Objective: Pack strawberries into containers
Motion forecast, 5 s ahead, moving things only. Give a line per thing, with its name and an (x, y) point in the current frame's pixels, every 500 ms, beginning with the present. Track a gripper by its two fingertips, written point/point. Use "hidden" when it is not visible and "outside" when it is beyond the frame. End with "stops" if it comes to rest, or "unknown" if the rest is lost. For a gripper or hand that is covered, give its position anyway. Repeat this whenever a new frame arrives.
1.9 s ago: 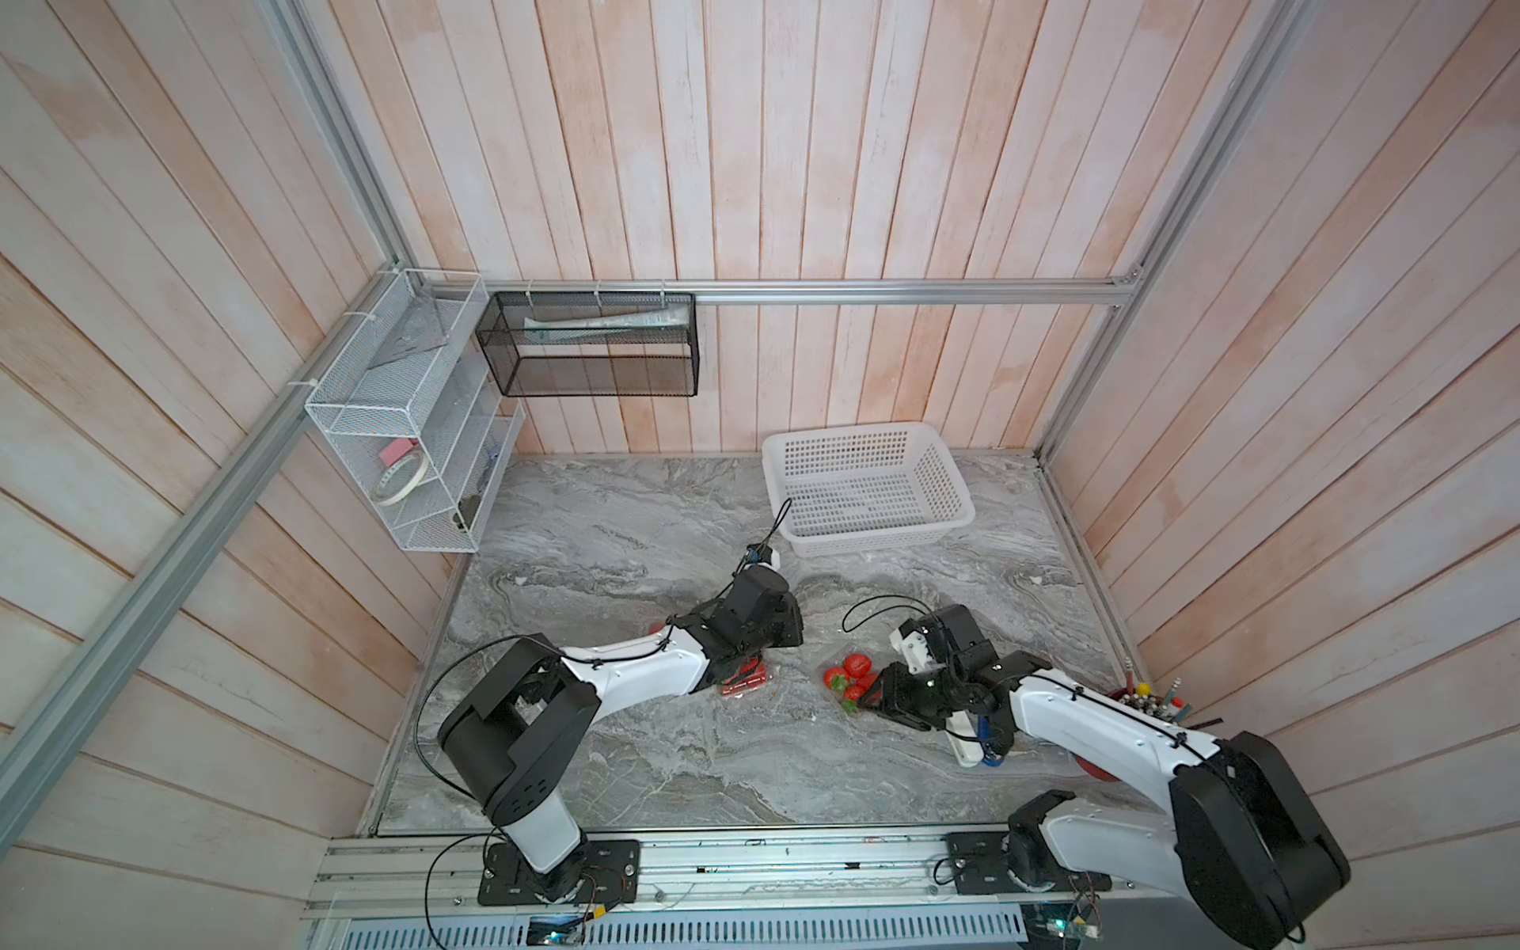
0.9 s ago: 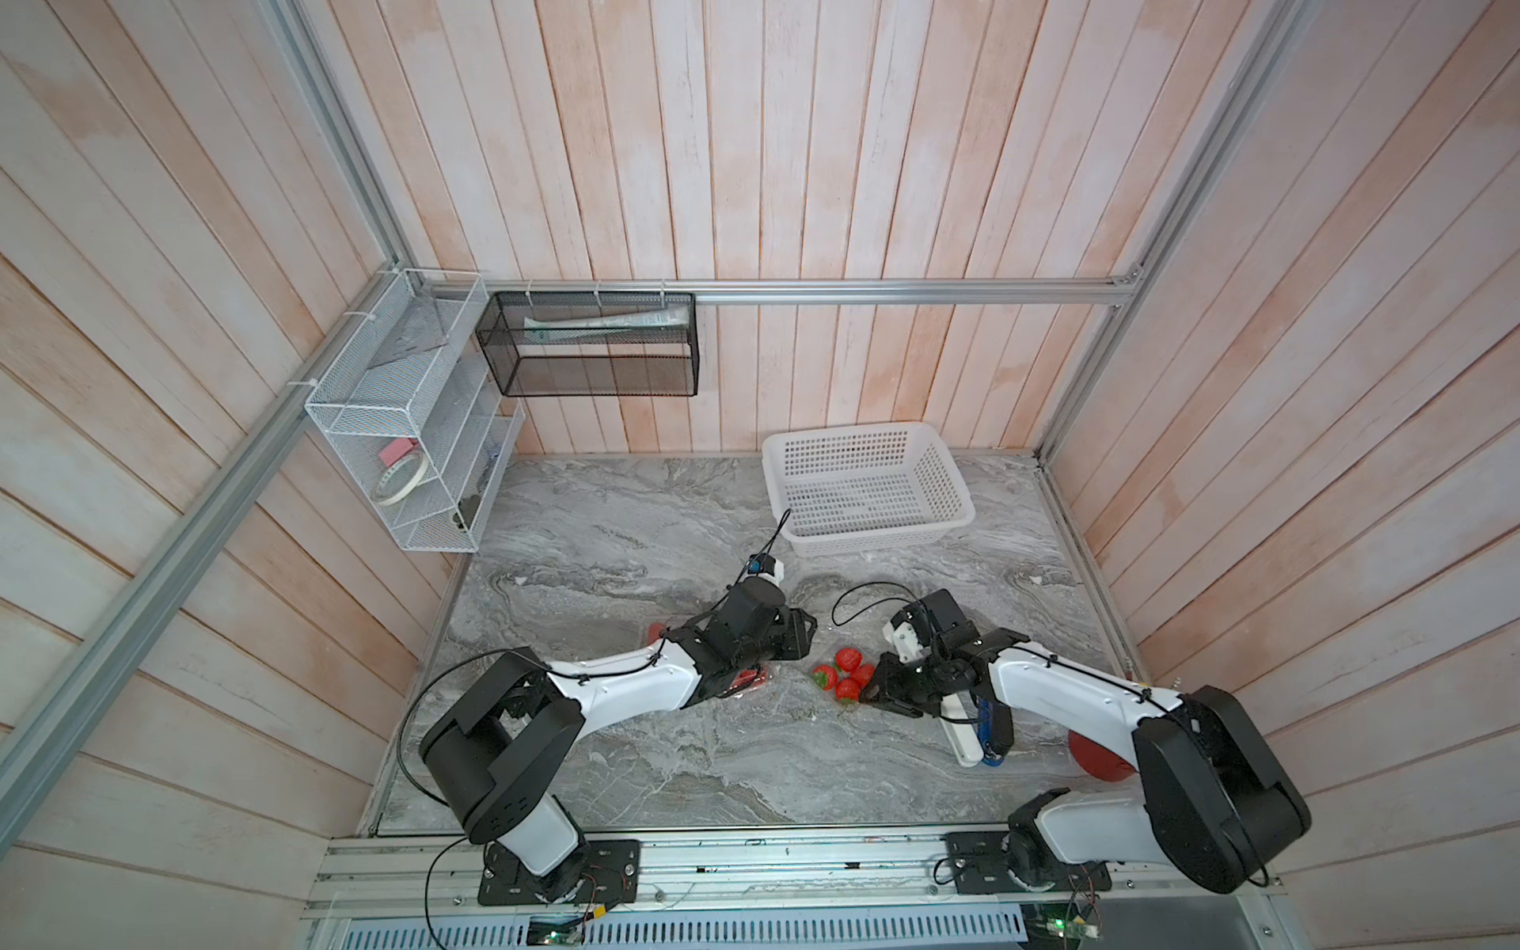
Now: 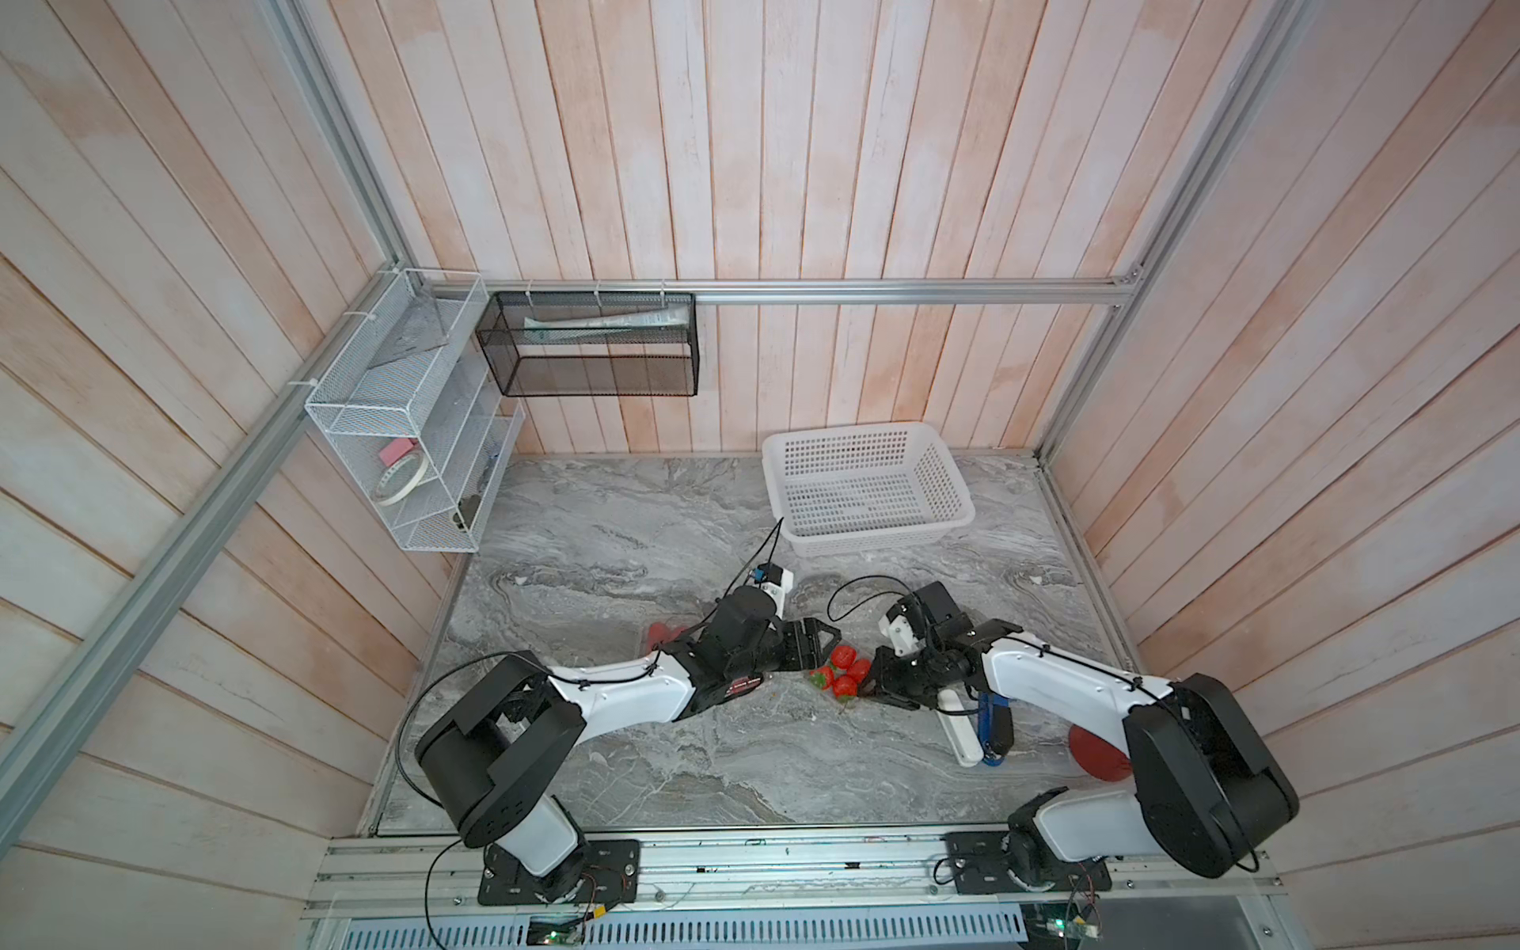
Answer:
clear clamshell container of strawberries: (838, 672) (838, 672) (838, 674) (841, 674) (845, 678) (857, 691) (869, 722) (877, 731) (876, 722) stops
robot's left gripper: (805, 639)/(840, 636) (809, 639)/(841, 636) (822, 642)/(844, 640) (837, 648)/(854, 646) (852, 642)/(865, 640) (849, 648)/(861, 645) (850, 659)/(863, 657) (847, 657)/(861, 655) (838, 654)/(849, 652) (832, 651)/(844, 650) (848, 653)/(854, 653)
robot's right gripper: (859, 693)/(871, 697) (858, 694)/(869, 698) (853, 688)/(871, 694) (853, 687)/(876, 696) (858, 696)/(890, 709) (872, 705)/(905, 716) (873, 711)/(903, 724) (868, 713)/(897, 725) (864, 701)/(893, 713) (855, 683)/(885, 694) (859, 682)/(888, 692)

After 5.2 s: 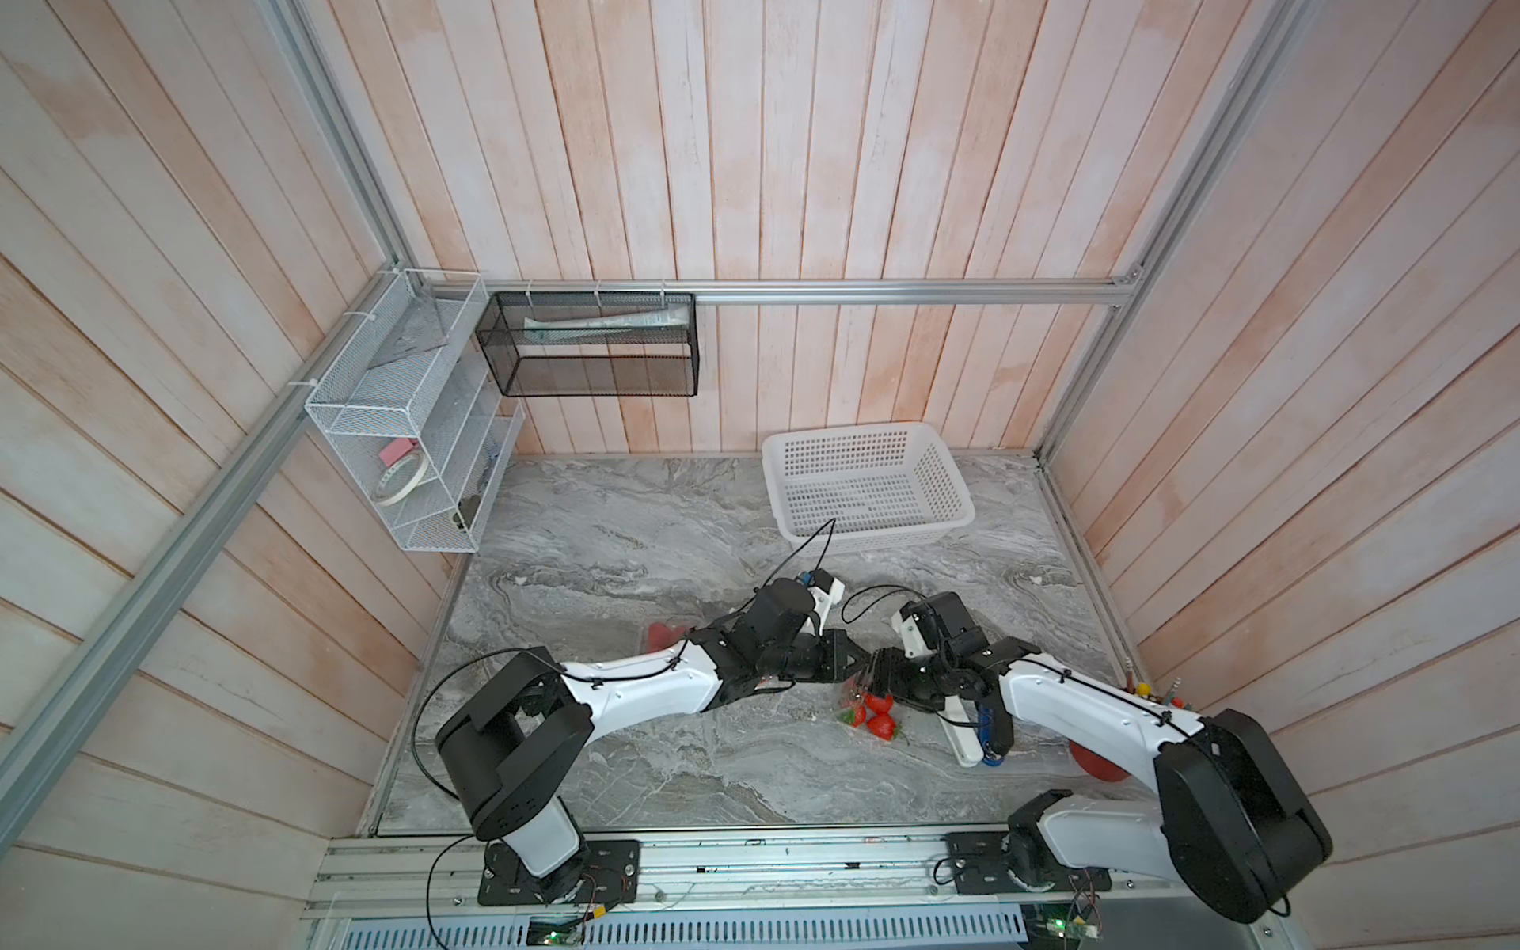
clear clamshell container of strawberries: (872, 710) (876, 705) (874, 703) (872, 703) (873, 703) (869, 703) (862, 699) (855, 695) stops
robot's left gripper: (864, 660)/(870, 660) (884, 661)/(888, 661) (887, 667)/(890, 667) (900, 673)/(903, 673) (900, 690)/(903, 689) (890, 682)/(894, 681) (871, 676)/(874, 674) stops
robot's right gripper: (858, 681)/(888, 692) (874, 680)/(905, 692) (887, 670)/(916, 683) (911, 672)/(941, 687) (899, 690)/(926, 707) (878, 698)/(902, 713) (859, 702)/(881, 716) (846, 728)/(870, 736) (819, 722)/(842, 727) (878, 686)/(899, 696) (891, 698)/(907, 708)

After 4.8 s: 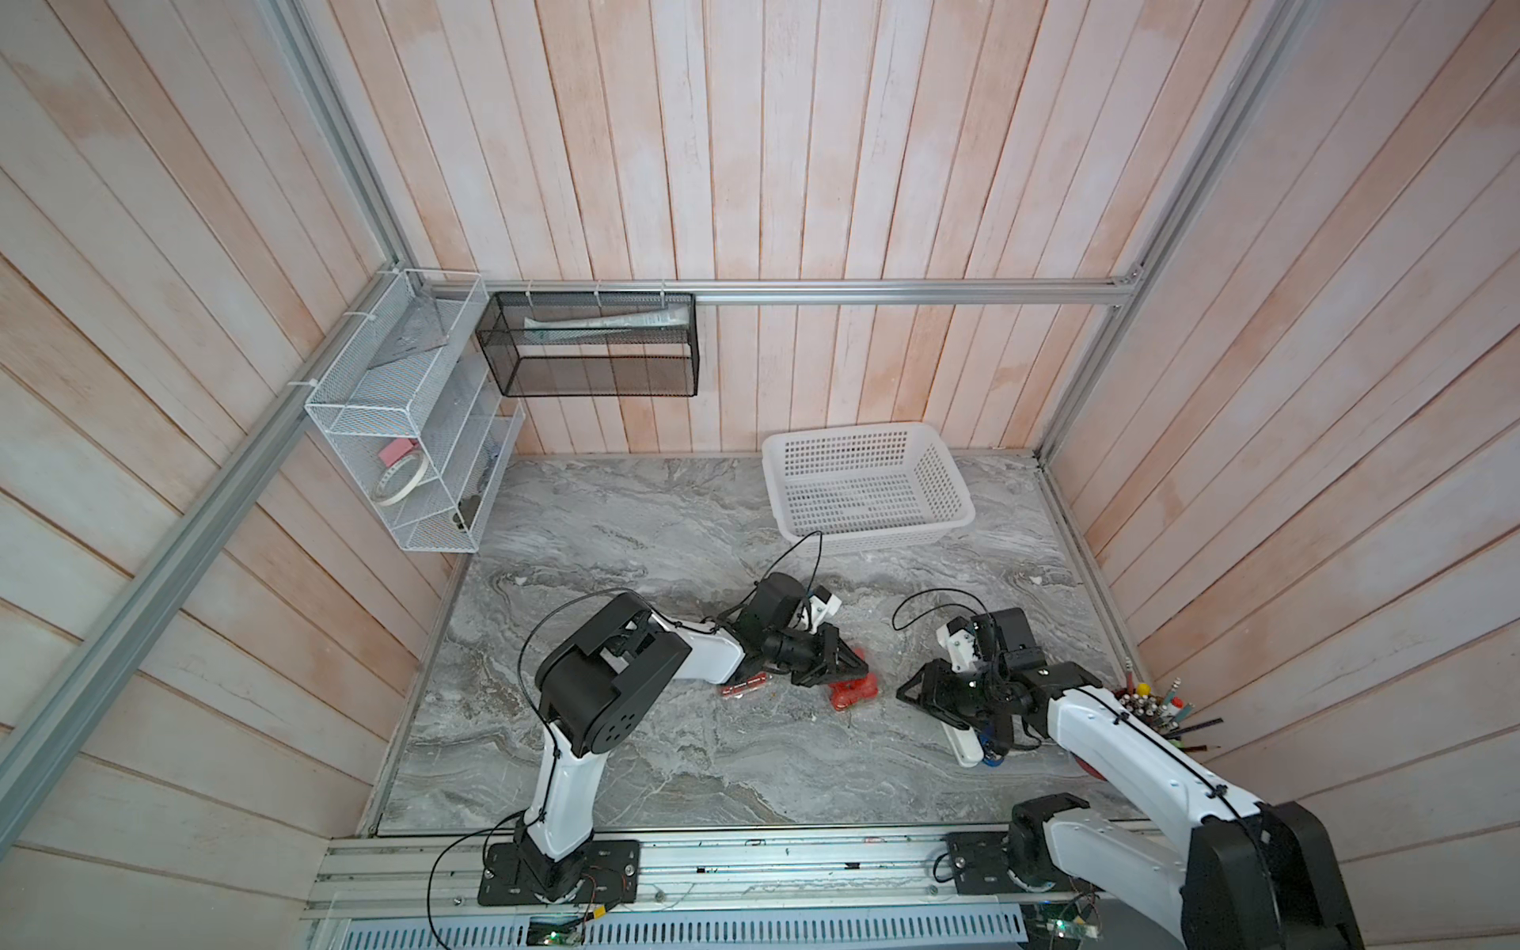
robot's right gripper: (900, 694)/(918, 704) (895, 694)/(907, 701) (906, 695)/(910, 698) (896, 672)/(900, 675) (881, 668)/(886, 671) (891, 668)/(911, 680) (868, 700)/(890, 719) (867, 695)/(881, 709) stops

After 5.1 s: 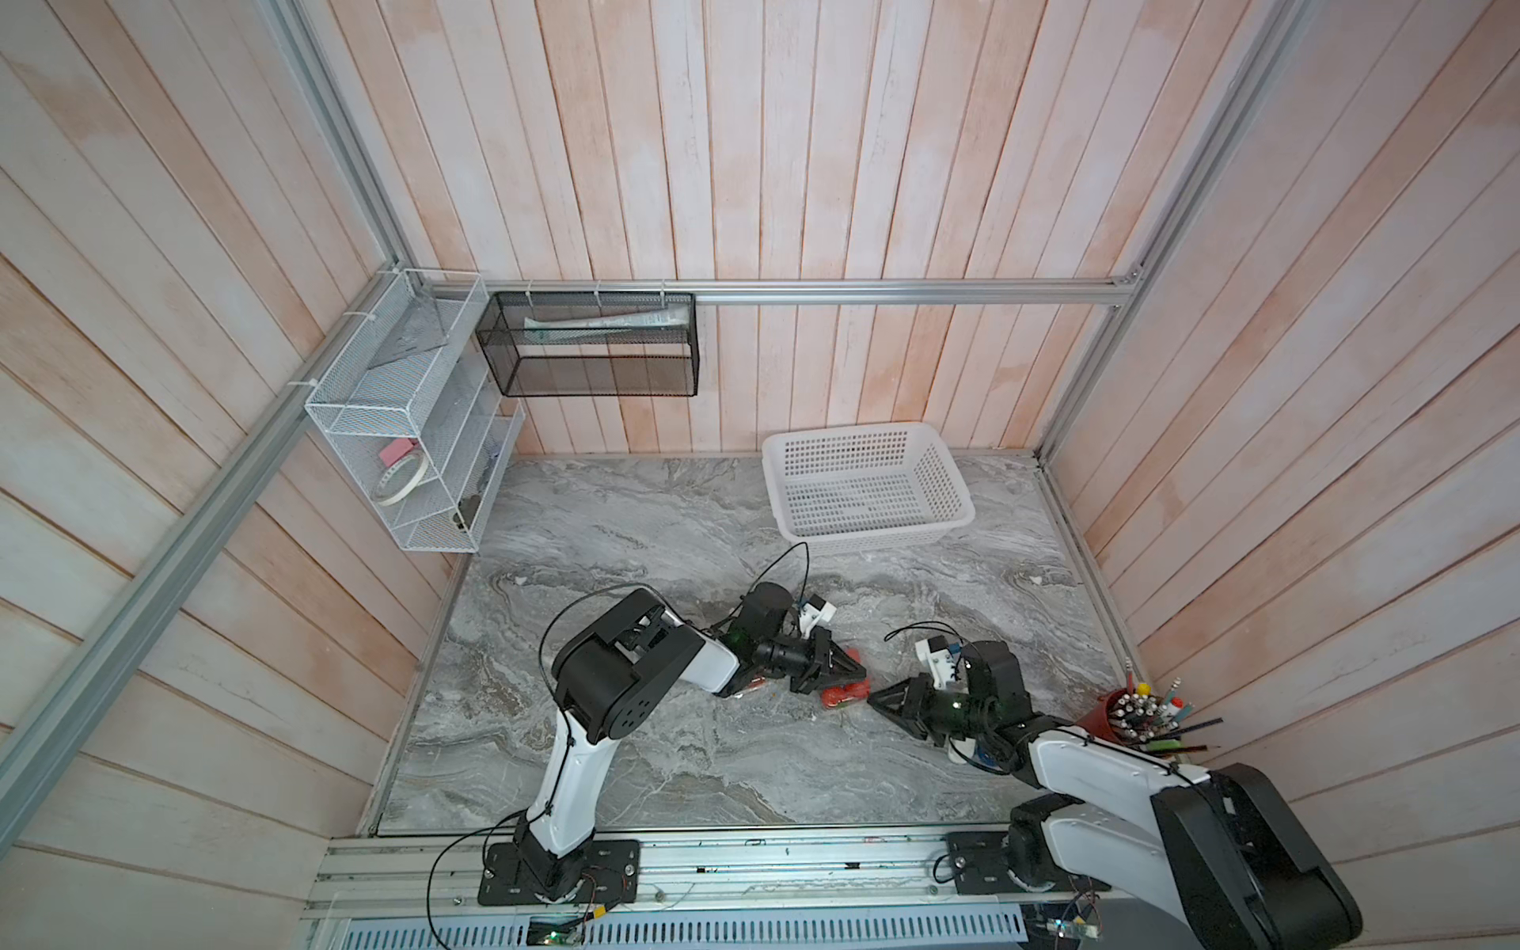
robot's right gripper: (870, 698)/(875, 704) (869, 699)/(879, 711) (871, 695)/(879, 705) (877, 686)/(883, 695) (875, 689)/(878, 694) (874, 686)/(879, 693) (872, 666)/(879, 674) (883, 652)/(891, 657) (864, 727)/(871, 730) (871, 669)/(878, 672) (874, 627)/(885, 632)

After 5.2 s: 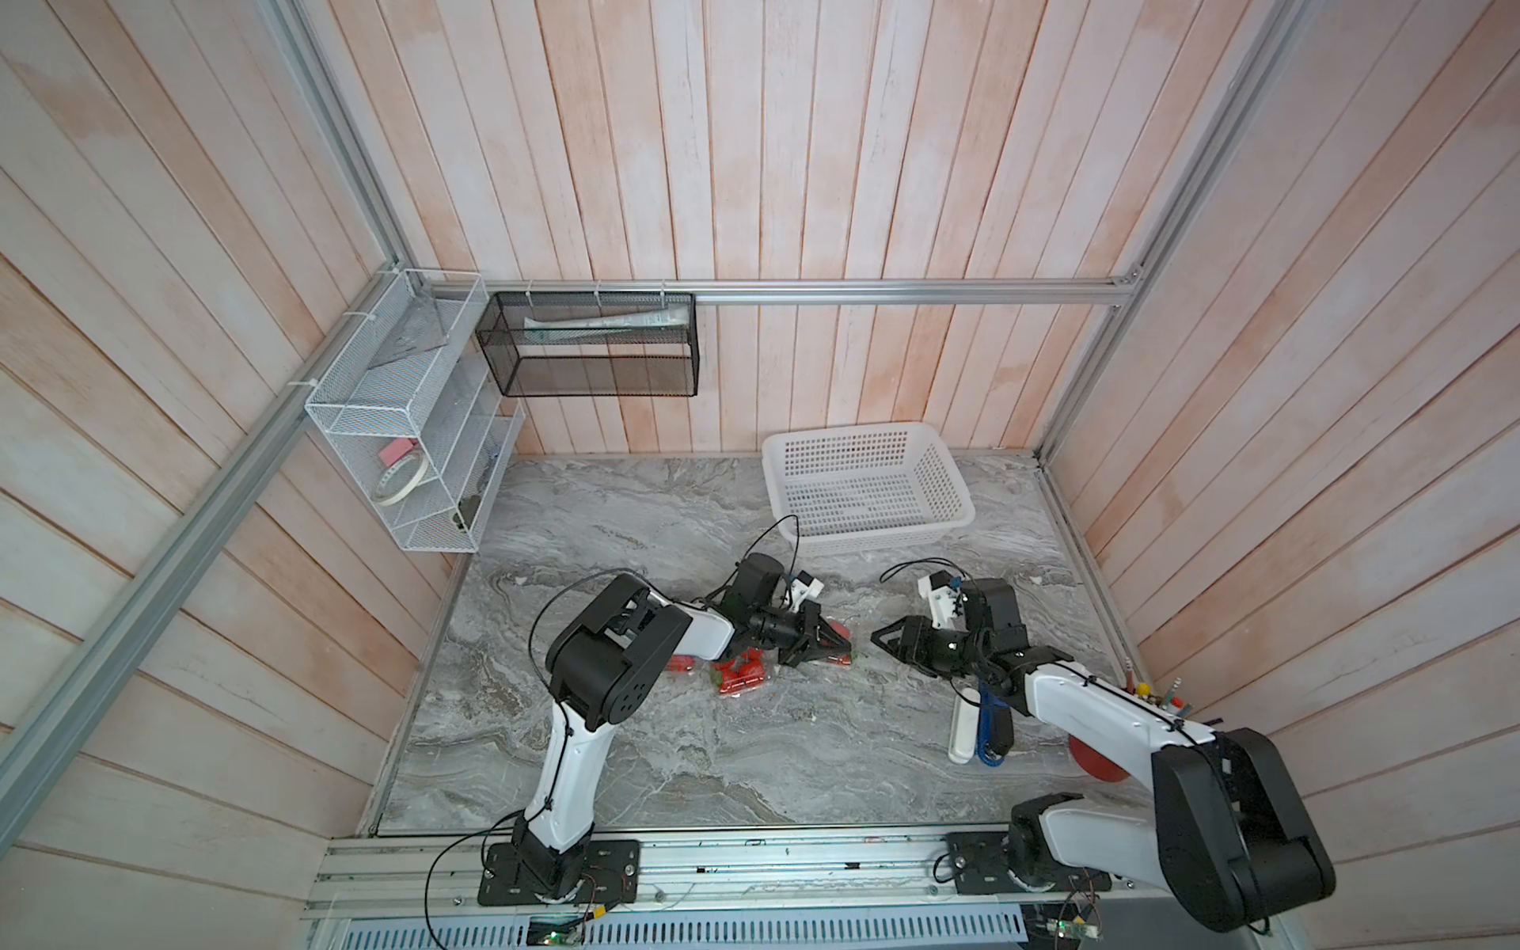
robot's left gripper: (849, 648)/(849, 648) (847, 644)/(848, 644) (847, 642)/(848, 642) (845, 639)/(846, 639) (843, 636)/(844, 636) (841, 636)/(842, 635) (840, 634)/(841, 634) (839, 633)/(839, 633) (833, 630)/(833, 630) (826, 626)/(826, 626) (812, 607)/(812, 607)
robot's right gripper: (874, 636)/(888, 644) (843, 659)/(856, 670) (843, 658)/(849, 665) (841, 656)/(845, 660) (856, 646)/(869, 659) (857, 609)/(871, 626) (853, 611)/(860, 622) (850, 612)/(853, 617) (849, 620)/(857, 634) (853, 629)/(863, 643) (836, 661)/(849, 673)

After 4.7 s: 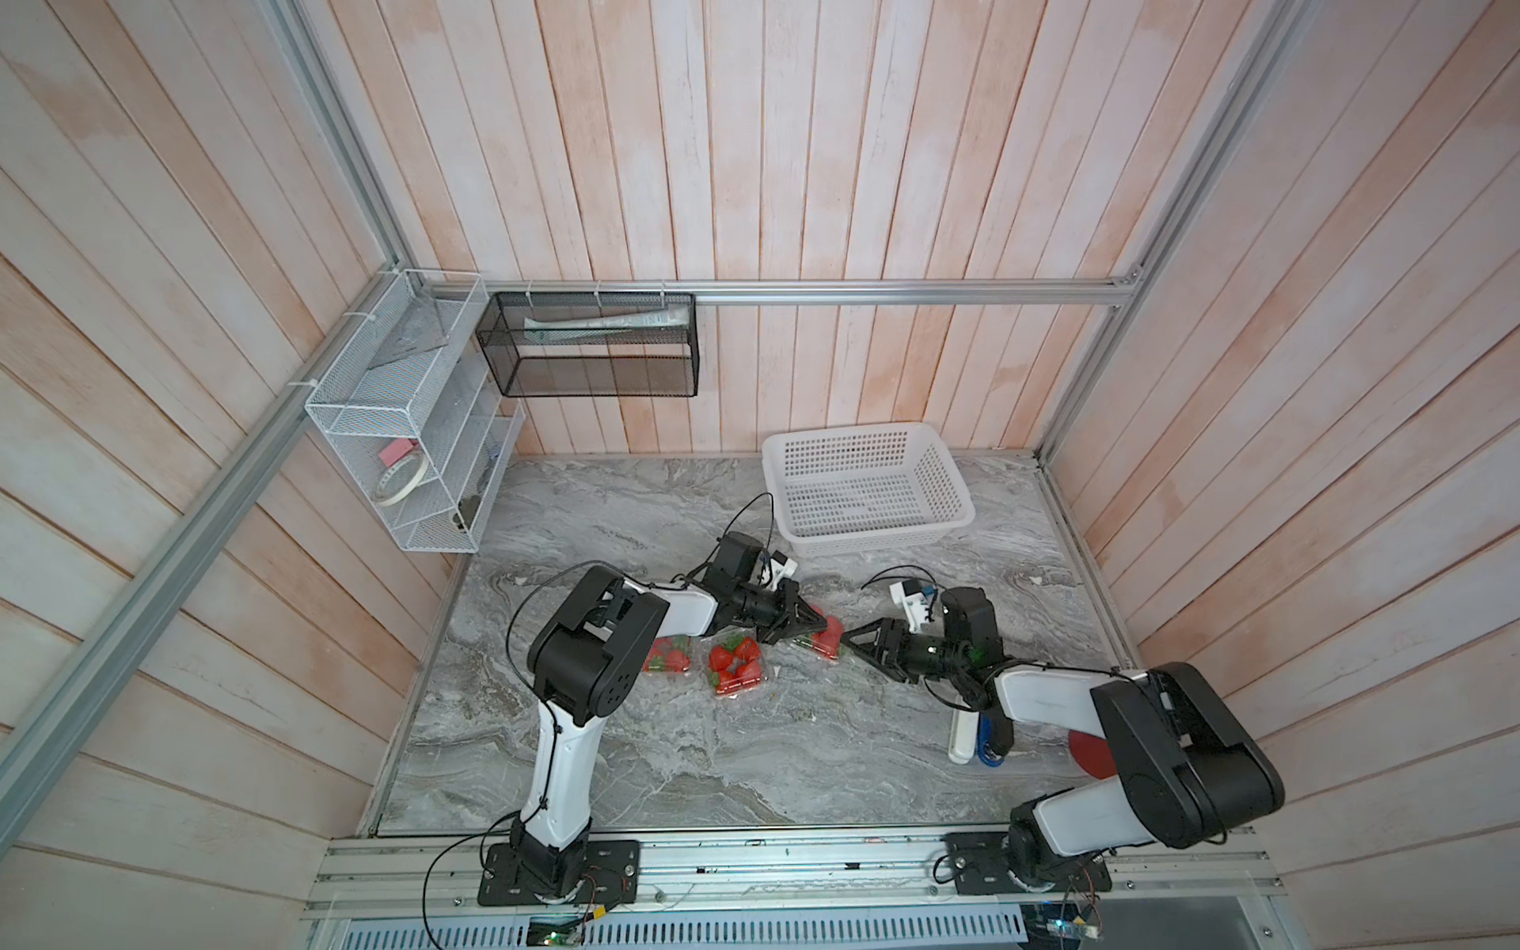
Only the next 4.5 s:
robot's left gripper: (825, 624)/(825, 623) (811, 606)/(811, 605) (823, 614)/(823, 613) (828, 618)/(828, 618) (829, 620)/(829, 620) (810, 597)/(811, 595) (791, 593)/(809, 581) (801, 598)/(817, 589) (812, 611)/(824, 605) (800, 610)/(812, 604)

